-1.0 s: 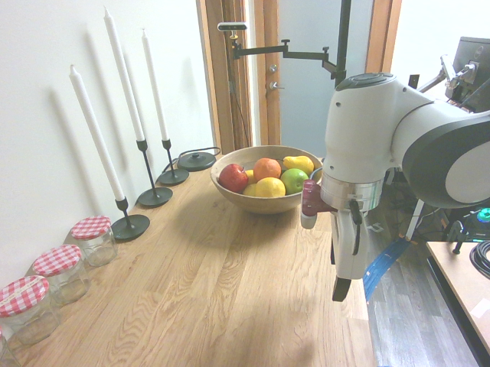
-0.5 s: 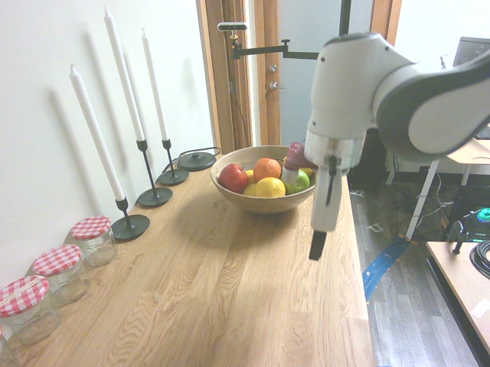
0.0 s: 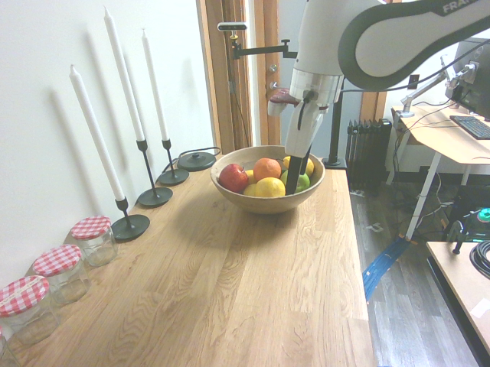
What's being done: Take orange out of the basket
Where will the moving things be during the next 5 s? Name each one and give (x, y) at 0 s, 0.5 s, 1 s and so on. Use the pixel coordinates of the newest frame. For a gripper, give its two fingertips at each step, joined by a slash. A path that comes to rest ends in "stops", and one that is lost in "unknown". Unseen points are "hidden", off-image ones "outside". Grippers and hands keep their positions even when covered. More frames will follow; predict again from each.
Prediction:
gripper: (299, 172)/(290, 189) (279, 143)/(266, 152) (265, 151)/(250, 159) (265, 160)/(250, 168) (265, 160)/(250, 169) (261, 162)/(252, 167) (257, 163)/(254, 164) (255, 161)/(255, 161) (254, 152)/(254, 152) (267, 142)/(261, 145) (289, 147)/(278, 153)

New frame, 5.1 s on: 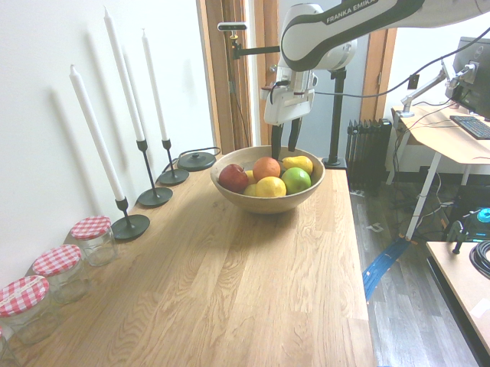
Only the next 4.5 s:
orange: (266, 170) (266, 170) (266, 168) (266, 167) (263, 159) (246, 147) (241, 197) (244, 242) (243, 252) (242, 263)
gripper: (290, 149)/(277, 156) (282, 157)/(269, 165) (275, 162)/(263, 171) (272, 164)/(260, 172) (268, 157)/(259, 164) (246, 131)/(236, 138) (248, 192)/(240, 207) (247, 244)/(238, 264) (246, 248)/(237, 268) (246, 248)/(237, 268)

